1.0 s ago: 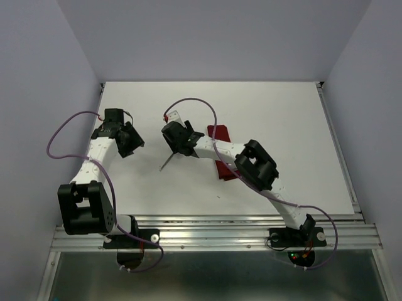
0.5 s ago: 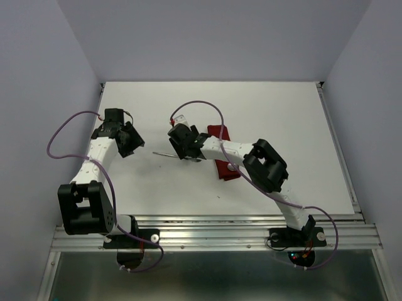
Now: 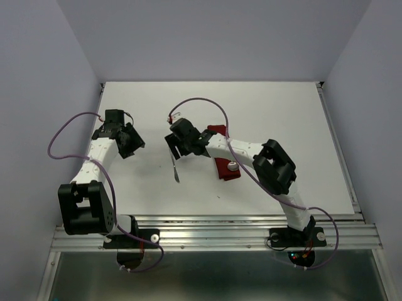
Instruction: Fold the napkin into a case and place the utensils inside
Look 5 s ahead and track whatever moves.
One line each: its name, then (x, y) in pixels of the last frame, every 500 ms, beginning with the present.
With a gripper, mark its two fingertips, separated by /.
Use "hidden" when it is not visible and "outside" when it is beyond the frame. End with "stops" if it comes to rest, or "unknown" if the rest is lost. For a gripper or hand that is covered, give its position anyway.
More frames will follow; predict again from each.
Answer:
silver knife: (173, 160) (166, 161) (165, 160) (164, 159) (163, 158) (167, 157) (178, 160) (201, 178) (205, 180) (207, 173) (217, 167)
robot's left gripper: (134, 153)/(143, 146) (134, 154)/(143, 148) (134, 154)/(143, 147) (134, 155)/(143, 148) (135, 156)/(144, 150) (135, 156)/(144, 150) (135, 156)/(144, 150) (140, 156)/(149, 150) (153, 150)/(162, 145) (158, 147)/(167, 142) (187, 129)/(196, 125)
robot's right gripper: (176, 152)/(188, 145) (165, 161)/(177, 155) (167, 159)/(179, 153) (164, 158)/(178, 151) (159, 157)/(174, 151) (166, 153)/(173, 149) (176, 157)/(176, 157) (199, 174)/(204, 172) (200, 175)/(205, 173) (202, 173)/(202, 173) (215, 160)/(215, 160)

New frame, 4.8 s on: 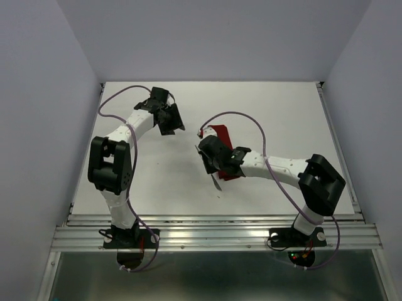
silver knife: (209, 169) (229, 164) (230, 168) (226, 164) (223, 155) (221, 150) (221, 149) stops
robot's left gripper: (175, 133)/(184, 129) (200, 130)/(209, 126) (206, 130)/(215, 127) (206, 133)/(214, 130) stops
robot's right gripper: (207, 164)/(207, 164) (228, 162)/(228, 162) (229, 167)/(229, 167) (226, 161)/(226, 161) (222, 151)/(222, 151) (221, 147)/(221, 147) (219, 147)/(222, 147) (221, 151)/(224, 151) (222, 151)/(222, 151) (219, 144)/(219, 144) (219, 145)/(219, 145)

